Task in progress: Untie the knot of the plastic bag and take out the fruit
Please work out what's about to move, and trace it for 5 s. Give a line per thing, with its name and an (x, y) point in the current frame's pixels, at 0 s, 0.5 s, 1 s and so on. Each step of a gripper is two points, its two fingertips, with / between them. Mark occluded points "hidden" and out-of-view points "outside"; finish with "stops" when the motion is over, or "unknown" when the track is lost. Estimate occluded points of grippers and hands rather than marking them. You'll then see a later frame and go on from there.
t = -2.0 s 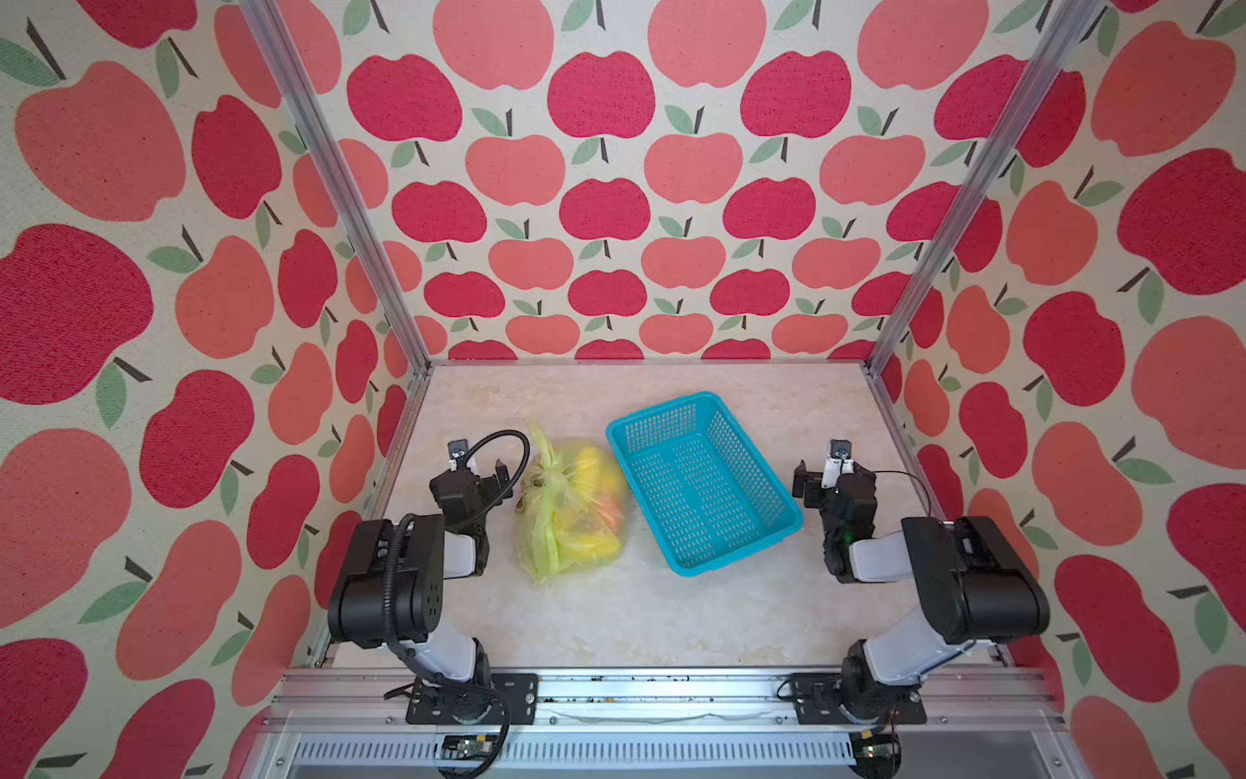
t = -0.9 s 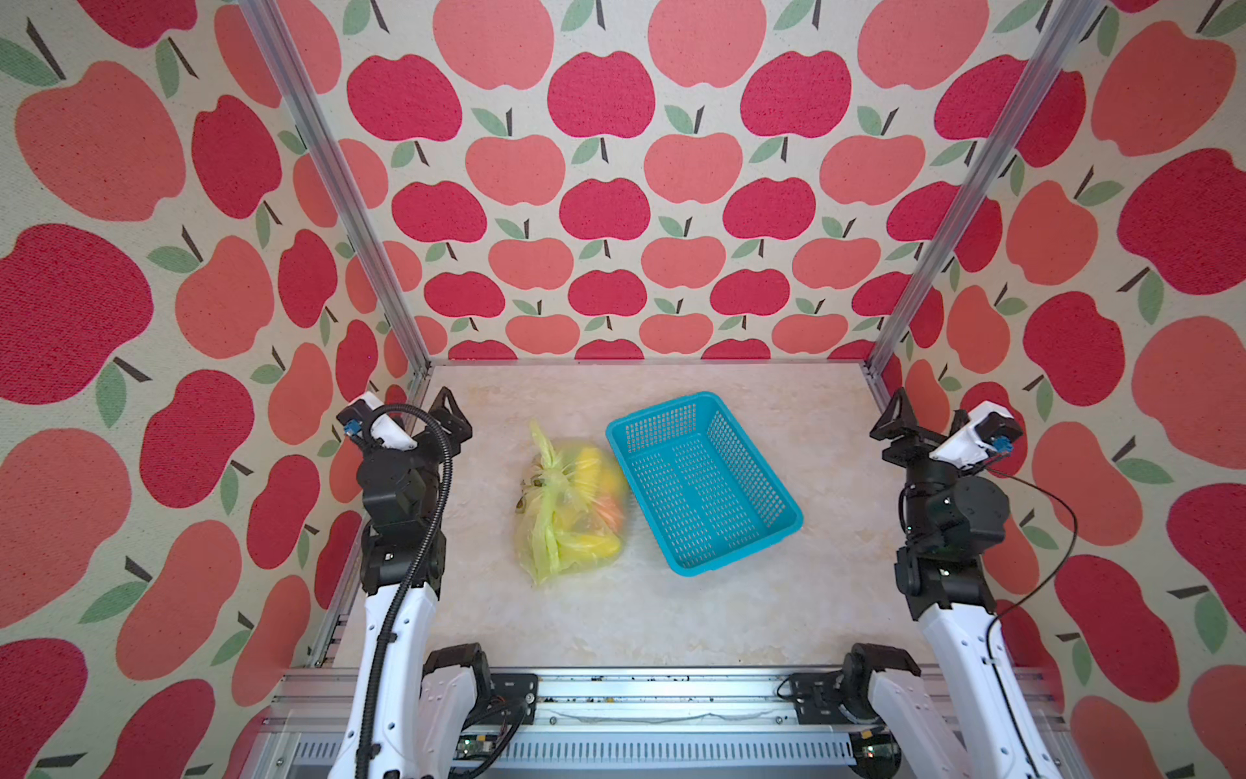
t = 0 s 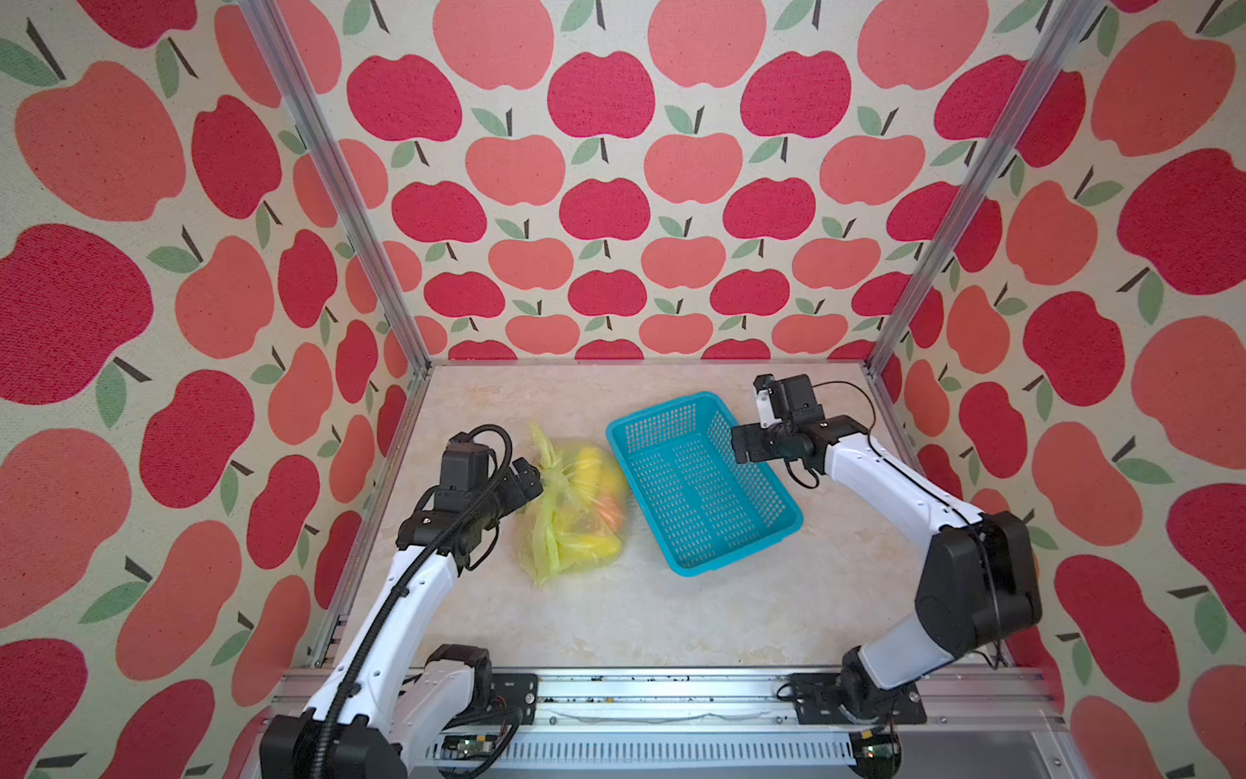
yellow plastic bag: (572, 506) (572, 506) (588, 500) (606, 491) (613, 487) (613, 487) (611, 487) (613, 485) (599, 478) (583, 488) (588, 487)
teal plastic basket: (703, 481) (737, 471) (752, 468) stops
small round yellow fruit: (609, 479) (609, 479) (633, 484) (653, 497) (660, 502) (660, 502) (660, 502) (662, 506) (655, 501) (638, 511) (641, 513)
yellow banana bunch: (580, 539) (580, 539) (582, 538) (583, 522) (584, 514) (584, 514) (584, 514) (588, 512) (577, 501) (558, 515) (559, 514)
red apple: (567, 501) (567, 501) (587, 497) (604, 487) (609, 483) (609, 483) (609, 483) (609, 483) (604, 474) (589, 482) (591, 483)
left gripper: (524, 462)/(539, 485) (540, 450)/(552, 477) (582, 434)/(588, 458) (583, 426)/(585, 452) (561, 433)/(566, 461) (577, 432)/(585, 460) (584, 449)/(586, 460) (568, 446)/(570, 456) (525, 453)/(527, 463) (525, 437)/(535, 462) (542, 443)/(549, 469)
right gripper: (734, 432)/(738, 460) (781, 450)/(782, 471) (811, 444)/(808, 472) (718, 447)/(726, 476) (631, 457)/(646, 484) (618, 467)/(631, 489) (623, 469)/(631, 482) (639, 473)/(647, 485) (673, 479)/(677, 489) (645, 475)/(663, 507) (638, 470)/(656, 500)

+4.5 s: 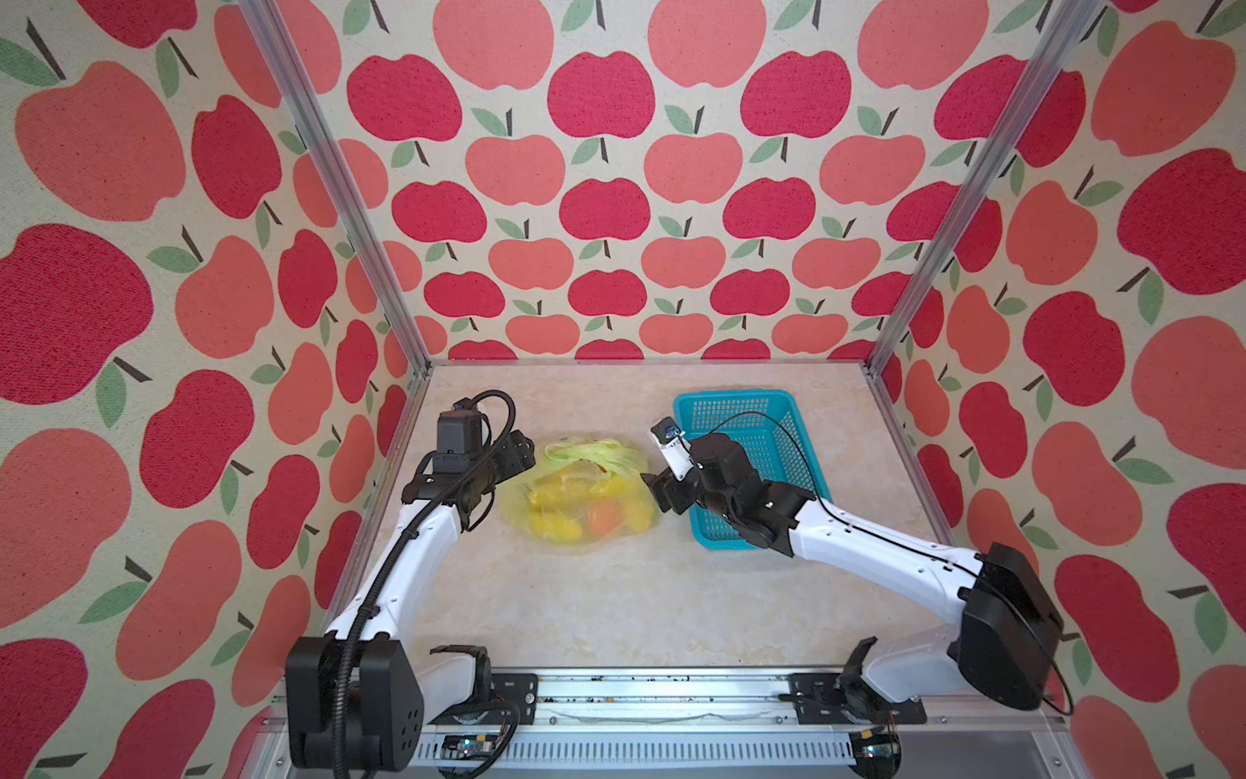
yellow plastic bag: (582, 489) (588, 487) (594, 485) (605, 483) (614, 485) (616, 483) (612, 480) (604, 481) (598, 467) (593, 453) (580, 440)
small round yellow fruit: (637, 512) (641, 513) (646, 514) (660, 519) (667, 518) (669, 517) (667, 515) (662, 512) (655, 496) (648, 480) (631, 469)
yellow banana bunch: (557, 516) (560, 514) (562, 513) (578, 509) (587, 515) (588, 515) (587, 516) (584, 522) (576, 510) (568, 499) (557, 487)
orange fruit: (602, 516) (604, 517) (607, 518) (625, 520) (630, 522) (632, 522) (633, 521) (635, 518) (626, 507) (617, 495) (602, 483)
red apple: (588, 483) (592, 483) (595, 483) (607, 483) (614, 485) (615, 484) (614, 483) (609, 483) (601, 470) (592, 456) (582, 430)
left gripper: (526, 436)/(535, 462) (543, 443)/(550, 470) (561, 450)/(565, 477) (544, 453)/(547, 467) (569, 474)/(574, 493) (582, 463)/(587, 481) (577, 447)/(581, 459) (574, 446)/(578, 458) (559, 422)/(564, 433) (544, 398)/(550, 408) (541, 380)/(547, 388)
right gripper: (642, 475)/(662, 508) (638, 470)/(656, 499) (634, 465)/(650, 491) (656, 468)/(664, 483) (662, 458)/(668, 470) (666, 453)/(672, 465) (666, 458)/(676, 477) (641, 473)/(664, 510) (657, 440)/(670, 474) (672, 406)/(676, 438) (642, 403)/(662, 440)

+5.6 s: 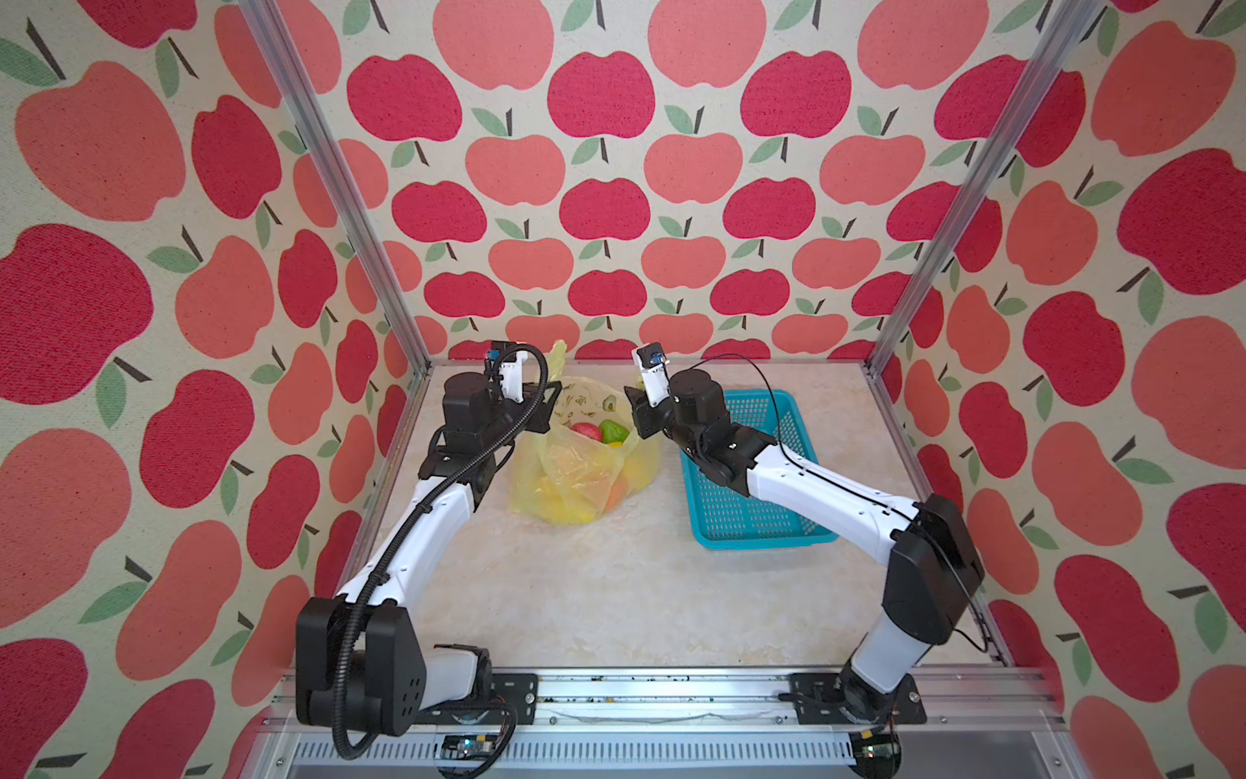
yellow plastic bag: (584, 448) (588, 445) (592, 443) (598, 443) (602, 444) (602, 444) (602, 444) (604, 441) (608, 442) (608, 443) (599, 395)
small round yellow fruit: (637, 473) (641, 472) (646, 472) (653, 474) (658, 478) (659, 481) (660, 483) (664, 486) (666, 487) (666, 487) (654, 441)
yellow banana bunch: (561, 495) (566, 493) (572, 491) (579, 491) (583, 490) (582, 490) (580, 489) (583, 490) (584, 491) (584, 491) (573, 443)
orange fruit: (607, 491) (613, 488) (619, 486) (625, 487) (628, 490) (627, 492) (625, 495) (628, 496) (631, 497) (631, 497) (619, 449)
red apple: (584, 434) (587, 439) (591, 444) (596, 448) (600, 450) (600, 451) (600, 452) (599, 452) (598, 452) (598, 452) (602, 402)
green fruit: (613, 432) (617, 436) (621, 439) (627, 443) (631, 447) (631, 448) (631, 450) (631, 450) (631, 450) (631, 450) (633, 404)
left gripper: (553, 388)/(557, 395) (551, 374)/(555, 382) (550, 360)/(554, 368) (554, 364)/(558, 372) (561, 371)/(565, 379) (567, 363)/(569, 371) (572, 354)/(574, 364) (567, 334)/(569, 345) (593, 345)/(596, 357) (596, 355)/(599, 367) (552, 300)/(556, 310)
right gripper: (627, 389)/(639, 421) (648, 397)/(656, 420) (669, 404)/(674, 419) (674, 406)/(679, 418) (670, 406)/(676, 418) (670, 408)/(676, 420) (670, 411)/(676, 423) (654, 403)/(667, 431) (650, 388)/(660, 416) (657, 383)/(663, 400) (670, 349)/(675, 362)

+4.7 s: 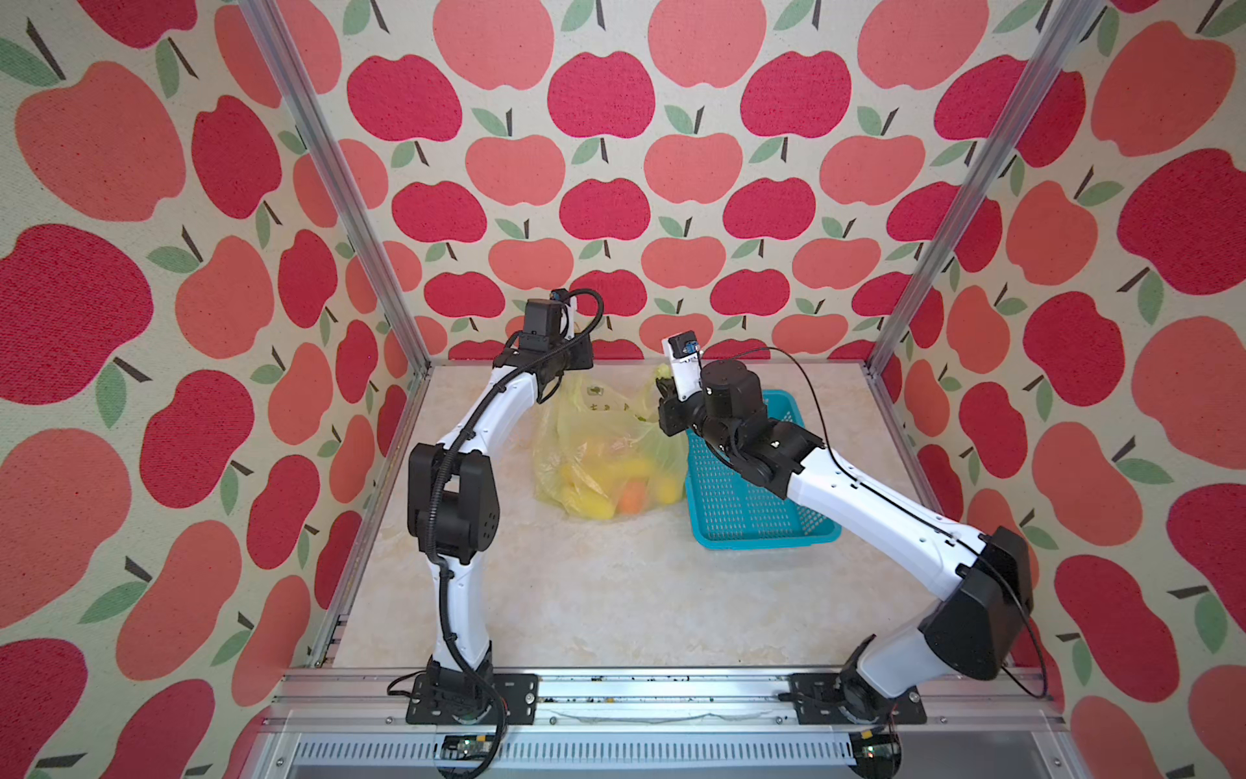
yellow plastic bag: (607, 442) (593, 364) (610, 412) (601, 438) (593, 441) (590, 440) (588, 440) (590, 442) (572, 420) (567, 430) (574, 453)
small round yellow fruit: (666, 487) (645, 408) (649, 416) (642, 442) (636, 456) (633, 458) (633, 458) (635, 458) (604, 459) (584, 467) (578, 484)
yellow banana bunch: (584, 491) (566, 408) (590, 428) (587, 450) (582, 458) (582, 458) (582, 458) (582, 458) (554, 454) (539, 440) (552, 451)
orange fruit: (631, 497) (610, 415) (618, 445) (612, 473) (607, 481) (607, 479) (607, 479) (609, 481) (581, 465) (574, 456) (585, 457)
red apple: (598, 452) (606, 366) (610, 394) (598, 415) (592, 421) (592, 421) (592, 421) (596, 421) (588, 428) (602, 450) (608, 468)
green fruit: (631, 450) (635, 372) (638, 395) (626, 416) (619, 423) (619, 423) (619, 423) (623, 423) (605, 396) (596, 405) (617, 439)
left gripper: (586, 352)/(588, 364) (527, 270)/(533, 278) (548, 408)/(552, 416) (541, 464)/(556, 465) (474, 398)/(526, 393) (495, 267)/(528, 265) (574, 389)/(596, 382) (565, 386)/(572, 386) (570, 359)/(577, 356) (598, 380)/(605, 376) (585, 400)/(593, 396)
right gripper: (658, 384)/(664, 397) (679, 327)/(682, 339) (665, 387)/(669, 397) (650, 391)/(660, 419) (630, 395)/(649, 430) (635, 397)/(654, 428) (644, 395)/(656, 427) (654, 401)/(664, 432) (629, 411)/(647, 448) (609, 419)/(635, 458) (616, 437)/(636, 473)

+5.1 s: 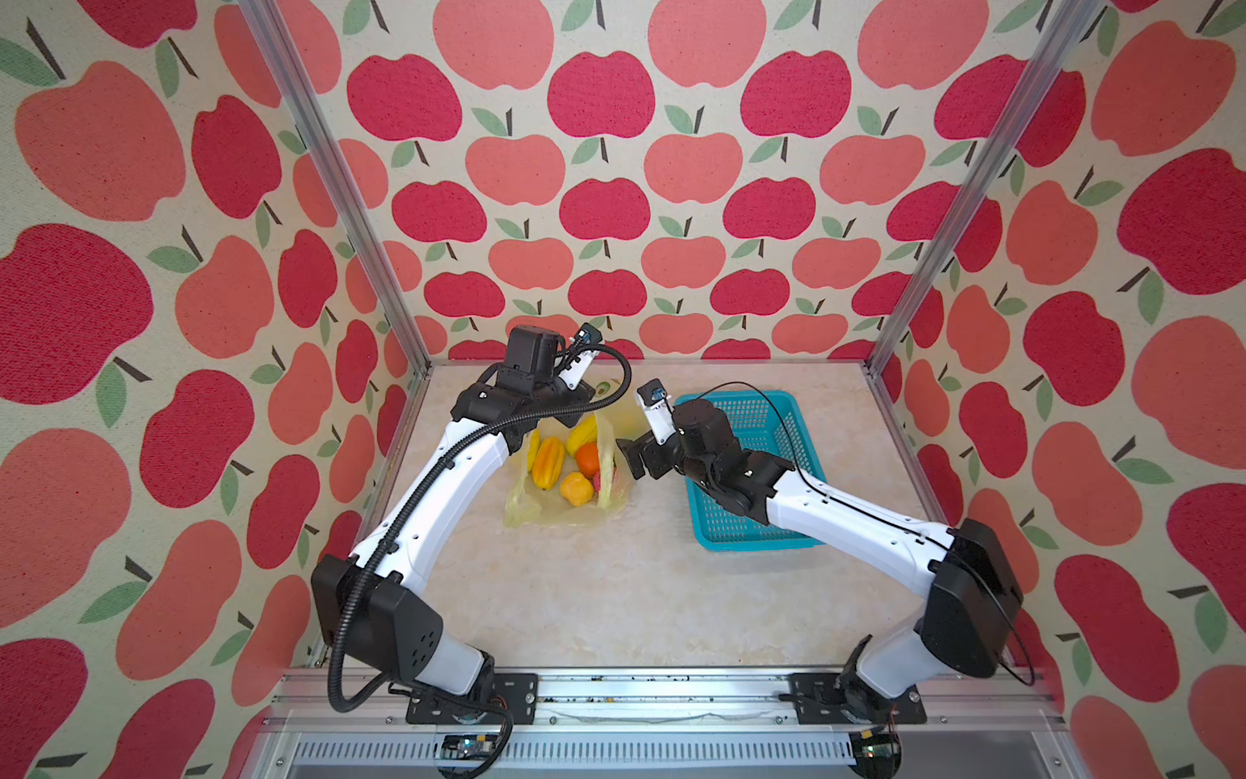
yellow plastic bag: (576, 460) (576, 459) (577, 457) (582, 455) (601, 464) (609, 467) stops
small round yellow fruit: (576, 489) (576, 489) (577, 487) (581, 482) (592, 494) (595, 501) (591, 502) (586, 500) (583, 496) (581, 503) (589, 524)
yellow banana bunch: (555, 454) (558, 453) (561, 452) (566, 452) (576, 460) stops
red apple: (609, 473) (611, 480) (610, 480) (614, 475) (627, 484) (633, 489) stops
left gripper: (582, 405)/(590, 401) (586, 404)/(594, 400) (584, 412)/(591, 408) (560, 445)/(565, 441) (574, 450)/(579, 446) stops
right gripper: (617, 442)/(637, 477) (606, 478)/(624, 512) (616, 488)/(632, 515) (633, 485)/(652, 503) (626, 503)/(671, 488) (610, 514)/(659, 486) (586, 517)/(621, 494) (574, 511)/(606, 491) (571, 504)/(601, 485) (572, 512)/(595, 493) (580, 532)/(602, 514)

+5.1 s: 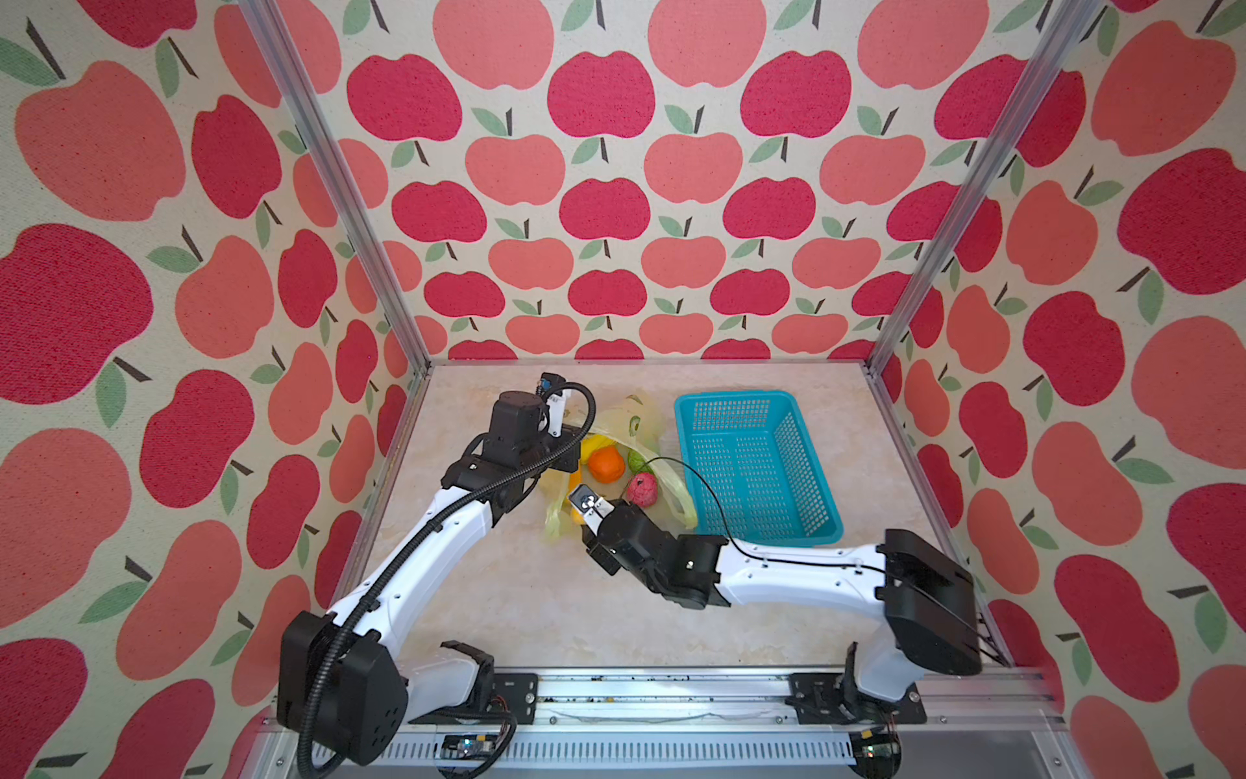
small round yellow fruit: (592, 530) (744, 450) (759, 456) stops
right gripper: (582, 538)/(605, 520) (732, 464)/(761, 450) (750, 462)/(773, 454) (742, 446)/(767, 442) (720, 454)/(750, 449) (648, 506)/(686, 485) (602, 516)/(638, 490) (604, 490)/(640, 470) (604, 485)/(637, 466) (606, 487)/(635, 469) (607, 495)/(637, 477)

